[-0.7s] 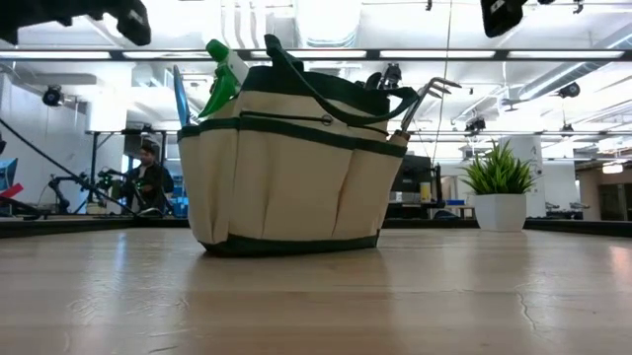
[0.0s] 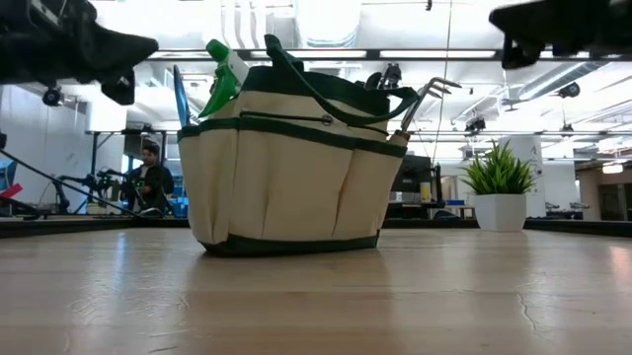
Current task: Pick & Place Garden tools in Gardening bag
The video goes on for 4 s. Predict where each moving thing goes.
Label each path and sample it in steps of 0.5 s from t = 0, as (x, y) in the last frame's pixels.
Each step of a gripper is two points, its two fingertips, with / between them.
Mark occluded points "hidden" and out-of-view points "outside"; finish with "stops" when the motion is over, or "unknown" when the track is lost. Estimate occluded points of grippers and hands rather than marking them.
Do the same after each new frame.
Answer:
robot's left gripper: (161, 61)/(161, 60) (161, 100)/(160, 99) (161, 119)/(161, 118) (162, 119)/(161, 119) (159, 105)/(159, 104) (159, 92)/(159, 91) stops
robot's right gripper: (491, 14)/(491, 14) (481, 61)/(481, 61) (475, 104)/(474, 104) (477, 119)/(477, 119) (495, 85)/(495, 85) (494, 92)/(494, 93) (493, 94)/(493, 95) (492, 102)/(492, 102) (492, 104)/(492, 104)

